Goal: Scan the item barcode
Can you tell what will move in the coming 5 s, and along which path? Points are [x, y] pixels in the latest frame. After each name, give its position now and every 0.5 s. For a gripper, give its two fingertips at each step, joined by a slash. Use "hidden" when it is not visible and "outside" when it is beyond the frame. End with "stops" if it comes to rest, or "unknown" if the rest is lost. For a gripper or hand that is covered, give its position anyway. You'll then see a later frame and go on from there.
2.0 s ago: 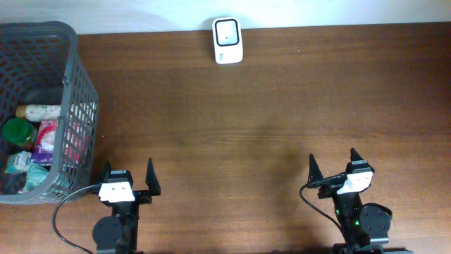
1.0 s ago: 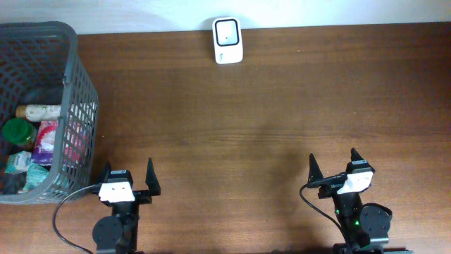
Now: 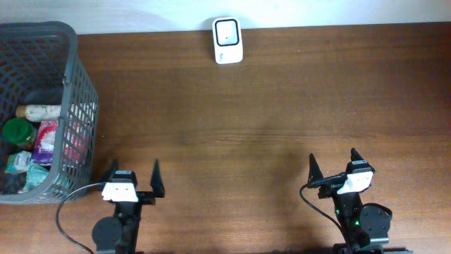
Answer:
red and purple packet: [59, 143] [59, 143] [59, 143] [59, 143] [59, 143] [59, 143] [59, 143] [59, 143] [59, 144] [58, 132] [59, 66]
robot's left gripper: [113, 160]/[152, 159] [146, 163]/[188, 191] [136, 156]/[180, 181] [121, 142]/[170, 164] [125, 108]/[173, 135] [82, 78]/[136, 84] outside/[14, 79] [28, 133]/[45, 105] [51, 135]/[63, 118] [52, 129]/[52, 129] outside

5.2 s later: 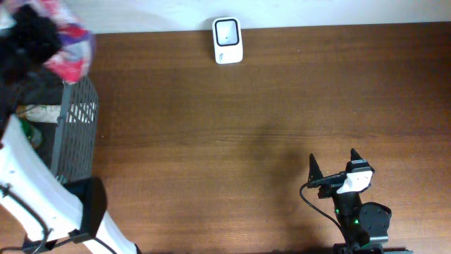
red and purple packet: [60, 40] [225, 96] [231, 104] [237, 112] [243, 121] [243, 121] [243, 121] [243, 121] [243, 121] [243, 121] [251, 122]
teal soft pouch: hidden [44, 179] [44, 179] [44, 179] [44, 179] [44, 179] [65, 153] [101, 109] [137, 65] [184, 97] [215, 122]
robot's left gripper: [53, 25]/[53, 25] [232, 76]/[232, 76] [232, 95]/[266, 99] [51, 48]/[95, 24] outside/[6, 108] [25, 167]/[44, 141] [39, 191]/[52, 171] [27, 144]/[28, 143] [99, 55]/[100, 54] [198, 95]/[200, 95] [214, 122]/[222, 122]

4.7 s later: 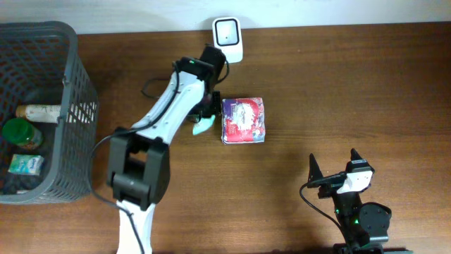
red and purple packet: [243, 121] [257, 122] [262, 123] [262, 123] [262, 123] [262, 123] [262, 123] [262, 123] [262, 123] [262, 123] [273, 122]
teal soft pouch: [204, 118] [222, 124] [230, 127] stops
orange tissue pack: [27, 194] [27, 194] [27, 194] [27, 194] hidden hidden hidden hidden [144, 64] [207, 99] [248, 119]
robot's left gripper: [201, 110]/[203, 110] [226, 122]/[237, 123] [199, 98]/[233, 99] [148, 62]/[185, 57] outside/[8, 98] [18, 191]/[31, 157] [29, 200]/[36, 182] [1, 151]/[2, 146] [92, 51]/[94, 48] [222, 93]/[226, 92] [239, 114]/[244, 114]

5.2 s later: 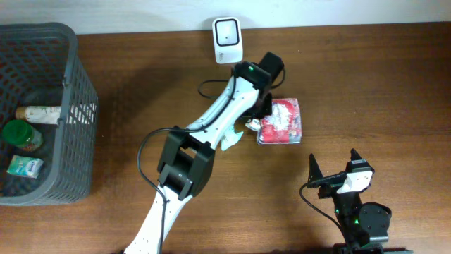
teal soft pouch: [228, 128] [224, 127] [223, 127] [223, 127] [223, 127] [223, 127] [223, 127] [223, 127] [223, 127] [239, 132] [240, 133]
orange tissue pack: [254, 121] [255, 128] [251, 130] [251, 130] [251, 130] [251, 130] [251, 130] [251, 130] [251, 130] [259, 132] [259, 132]
white tube with gold cap: [56, 114] [56, 114] [56, 114] [56, 114] [56, 114] [56, 114] [54, 116] [95, 110] [175, 94] [218, 100] [220, 101]
robot's left gripper: [252, 110]/[257, 110] [226, 98]/[256, 96] [106, 34]/[147, 10] outside [36, 118]/[47, 84] [52, 127]/[60, 95] [55, 123]/[59, 112] [44, 103]/[45, 100] [61, 53]/[64, 47] [190, 86]/[197, 85] [24, 57]/[65, 29]

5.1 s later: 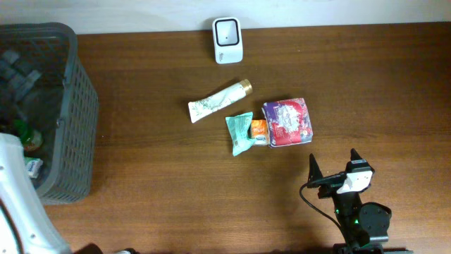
teal tissue pack: [25, 167] [24, 167] [23, 167] hidden [63, 83] [165, 47] [188, 78] [212, 110] [221, 123] stops
robot's left gripper: outside/[16, 63] [0, 182]/[13, 148] [19, 176]/[27, 156] [21, 162]/[22, 161] [15, 69]/[16, 69] [206, 72]/[207, 72] [227, 116]/[235, 117] [165, 45]/[204, 39] outside outside/[8, 97] [2, 146]/[12, 116]

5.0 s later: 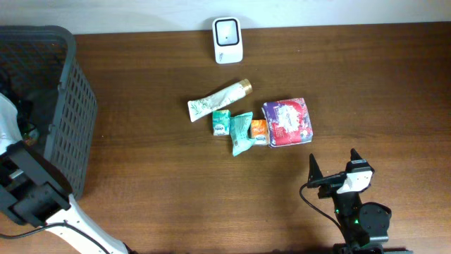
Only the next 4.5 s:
jar with green lid: [20, 129] [20, 131] [31, 74] [67, 53] [114, 82] [161, 111] [180, 123] stops
robot's left gripper: [2, 146]/[12, 116] [5, 141]/[11, 122] outside [138, 51]/[158, 35] [163, 102]/[183, 95] [156, 111]/[184, 101] [117, 63]/[165, 52] [26, 135]/[78, 106] [41, 136]/[90, 108] [42, 136]/[91, 108]
robot's right gripper: [313, 155]/[349, 151] [313, 155]/[349, 151] [313, 155]/[349, 151] [313, 155]/[349, 151] [313, 155]/[349, 151] [313, 155]/[349, 151] [313, 155]/[349, 151] [311, 155]/[346, 150] [314, 180]/[338, 147] [323, 100]/[363, 96]

